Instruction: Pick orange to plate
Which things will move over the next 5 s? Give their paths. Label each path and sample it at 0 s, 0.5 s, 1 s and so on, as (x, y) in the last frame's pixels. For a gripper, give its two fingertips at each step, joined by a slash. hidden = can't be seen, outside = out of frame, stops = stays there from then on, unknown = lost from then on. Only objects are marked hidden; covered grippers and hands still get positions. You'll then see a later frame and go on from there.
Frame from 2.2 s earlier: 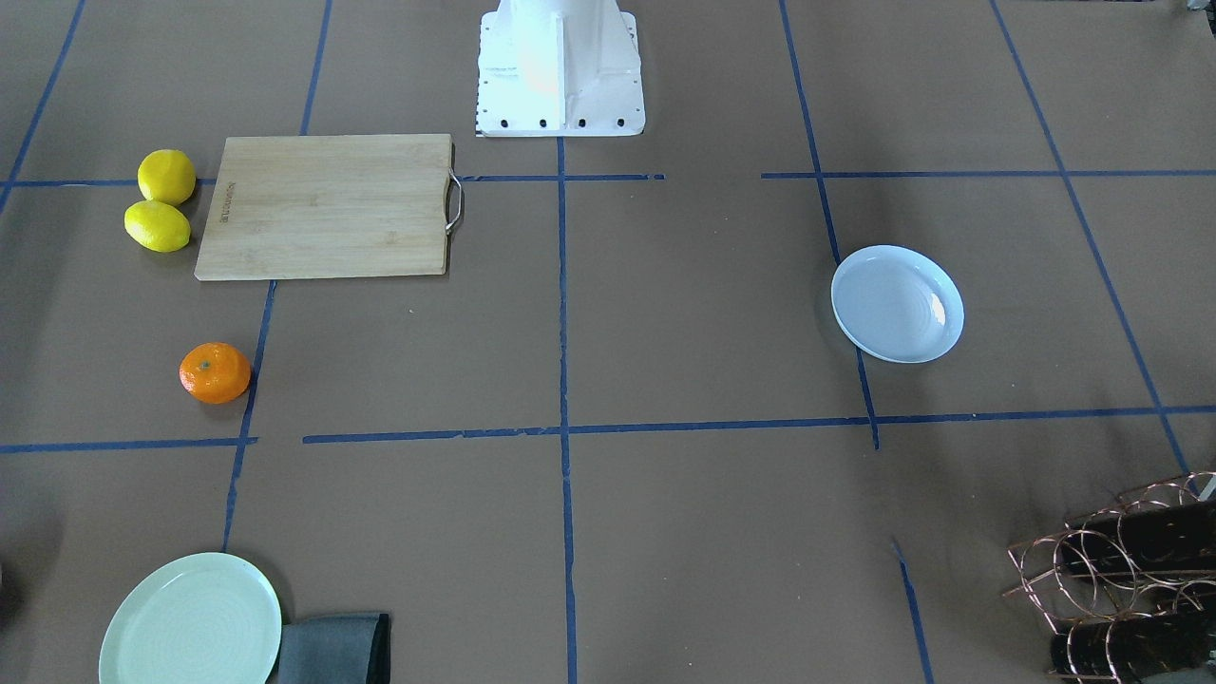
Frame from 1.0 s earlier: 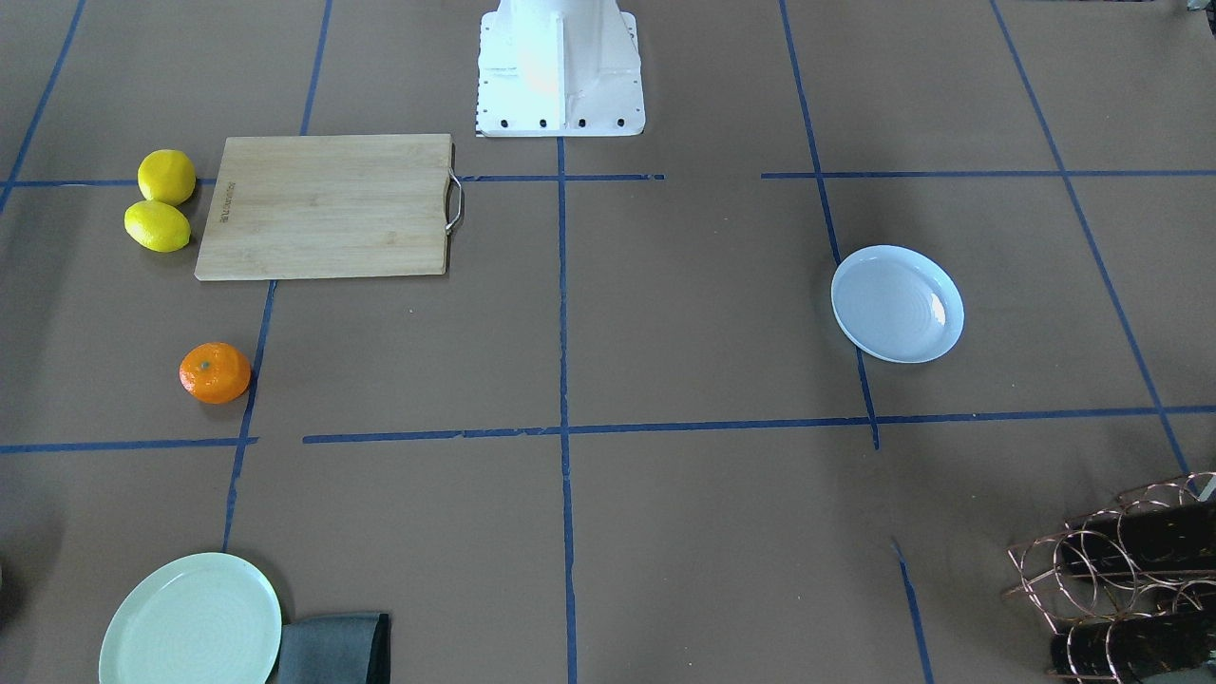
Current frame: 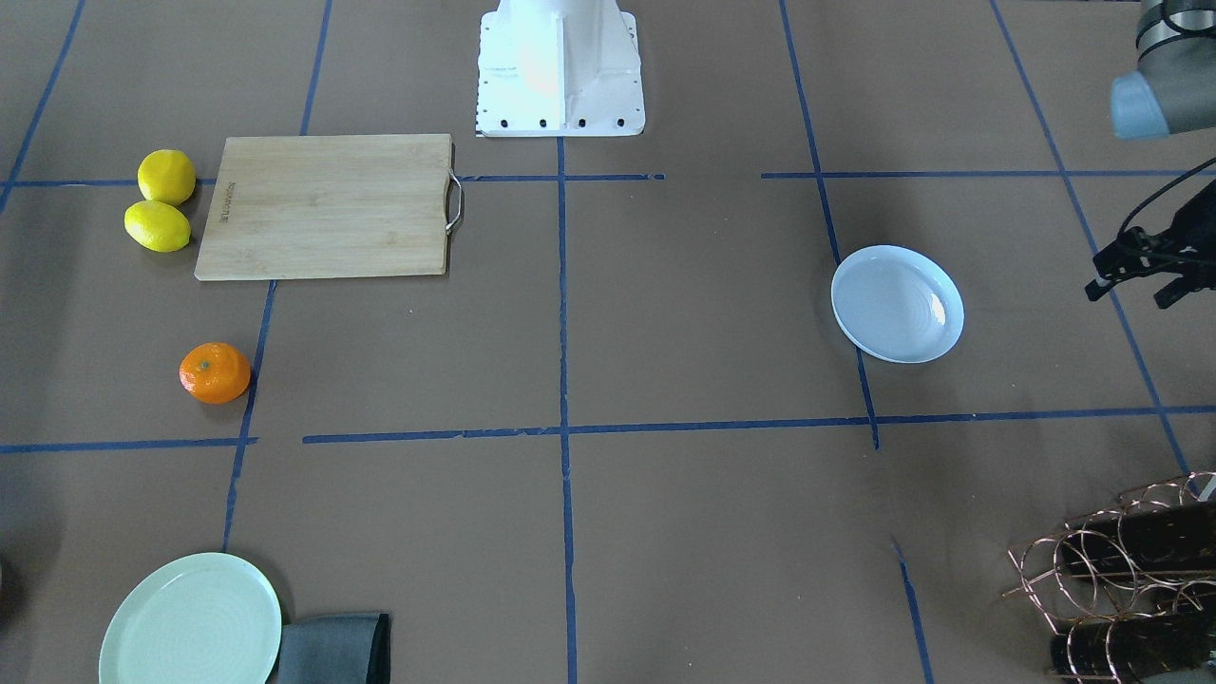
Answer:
light blue plate: (897, 304) (897, 304) (897, 304) (884, 308) (852, 319) (819, 330) (740, 334) (657, 331) (607, 328) (558, 325) (557, 325)
robot's left gripper: (1132, 306)/(1070, 299) (1023, 308)/(971, 307) (975, 299)/(930, 298) (959, 300)/(935, 299) (945, 289)/(943, 289) (940, 294)/(938, 294) (768, 315)/(767, 315) (635, 293)/(633, 293) (620, 302)/(617, 303) (661, 317)/(625, 325) (753, 315)/(692, 324)
robot's right gripper: outside outside outside outside outside outside outside outside outside outside (22, 329)/outside

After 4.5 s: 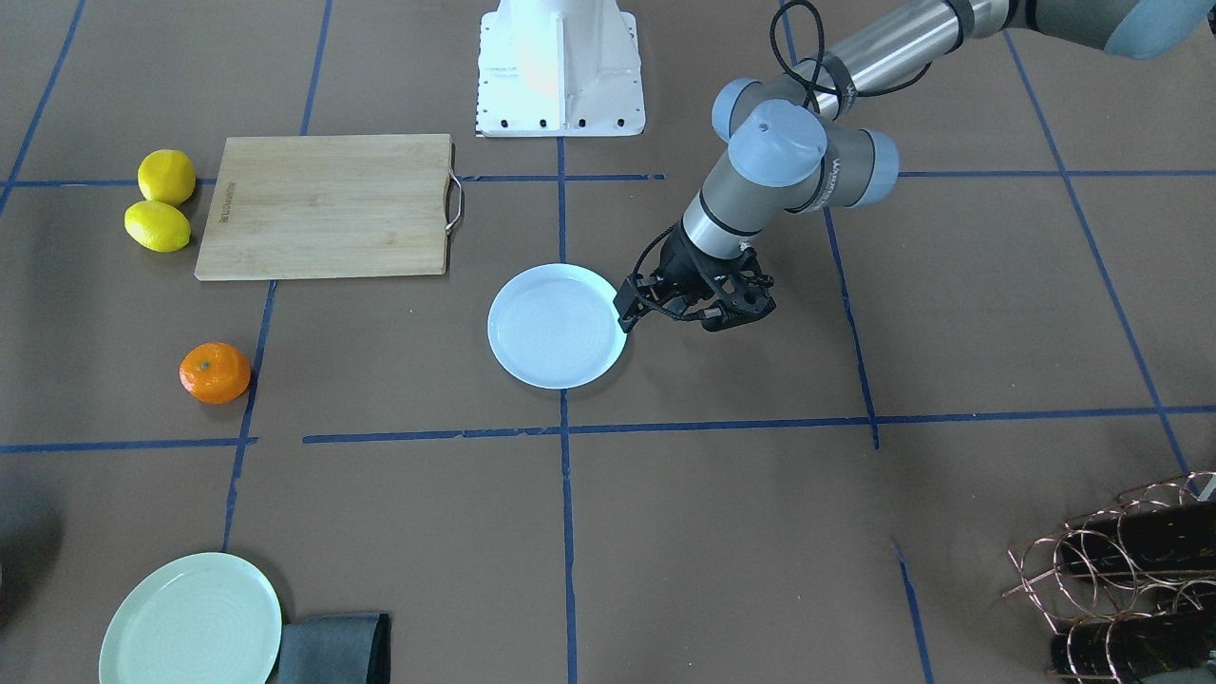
orange: (215, 372) (215, 372) (215, 372) (215, 372) (219, 371) (224, 370) (229, 369) (327, 352) (441, 334) (513, 324) (548, 323)
robot's left gripper: (664, 317)/(626, 326) (756, 314)/(694, 324) (826, 311)/(760, 317) (848, 316)/(781, 322) (850, 317)/(782, 323) (850, 316)/(782, 322) (856, 318)/(788, 322) (958, 336)/(882, 327) (1099, 332)/(1014, 309) (1201, 317)/(1110, 292) outside/(1144, 284)
robot's right gripper: outside (27, 330)/outside (180, 347)/(103, 356) (236, 353)/(161, 364) (251, 367)/(179, 377) (251, 370)/(181, 379) (258, 366)/(202, 376) (340, 354)/(284, 365) (478, 324)/(422, 333) (558, 320)/(505, 329) (579, 322)/(528, 330)

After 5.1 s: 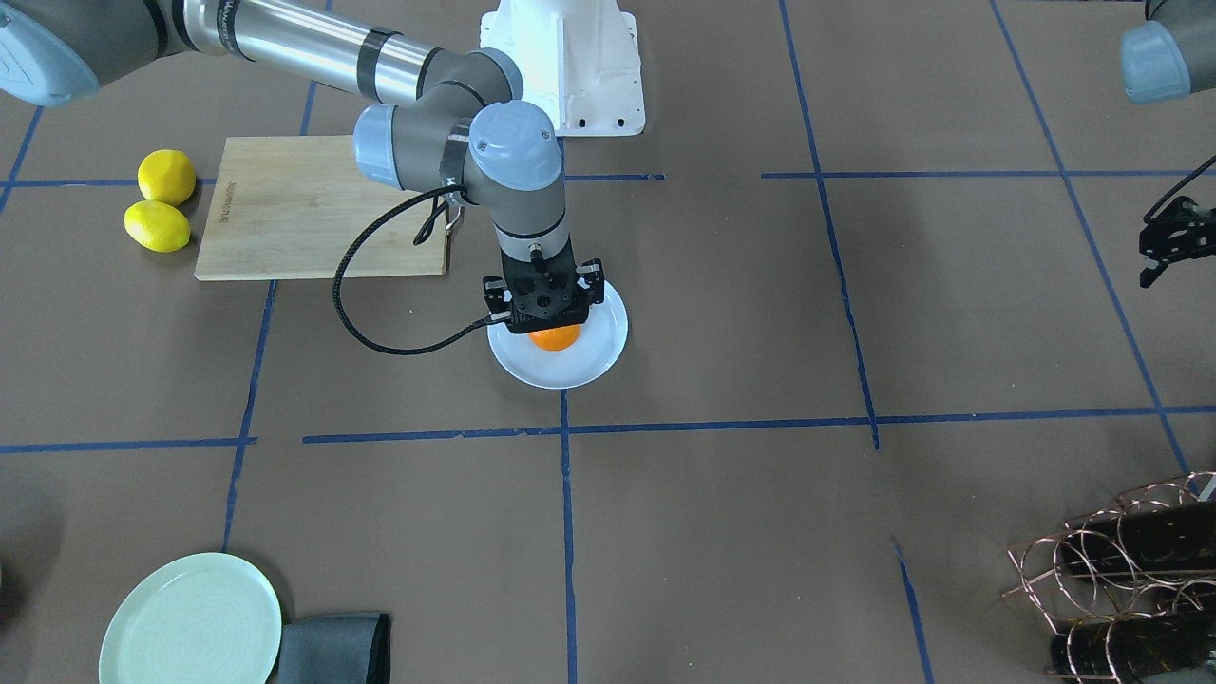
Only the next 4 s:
robot's left gripper: outside/(1147, 284) outside/(1152, 284) outside/(1182, 277) outside outside outside stops
robot's right gripper: (581, 321)/(527, 330) (587, 312)/(519, 325) (480, 288)/(402, 302) (215, 300)/(122, 325) outside outside outside outside outside

